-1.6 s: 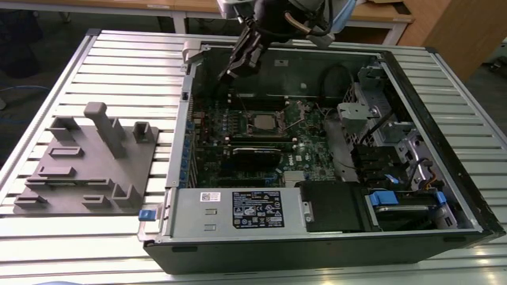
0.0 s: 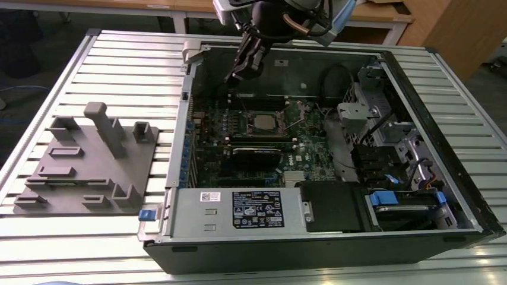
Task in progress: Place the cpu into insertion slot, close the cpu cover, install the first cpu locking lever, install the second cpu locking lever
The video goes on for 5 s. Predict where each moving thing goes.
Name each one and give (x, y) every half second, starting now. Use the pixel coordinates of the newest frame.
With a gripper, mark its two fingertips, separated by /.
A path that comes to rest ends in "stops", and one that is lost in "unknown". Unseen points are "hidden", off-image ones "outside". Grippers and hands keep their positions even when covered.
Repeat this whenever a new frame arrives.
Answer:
gripper: (231, 86)/(231, 85) (231, 86)/(231, 86) (234, 86)/(234, 86) (236, 87)/(236, 87) (236, 87)/(236, 87) (241, 89)/(241, 89) (246, 90)/(246, 90) stops

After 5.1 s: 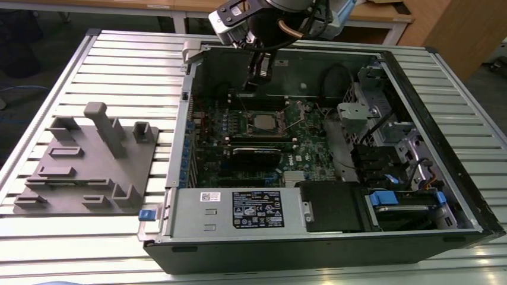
gripper: (249, 91)/(249, 91) (249, 91)/(249, 91) (250, 92)/(250, 91) (250, 92)/(250, 92) (250, 92)/(250, 92) (250, 92)/(250, 92) (250, 93)/(250, 93) (254, 95)/(254, 95) (258, 96)/(258, 96) (263, 97)/(263, 97) (264, 97)/(264, 97)

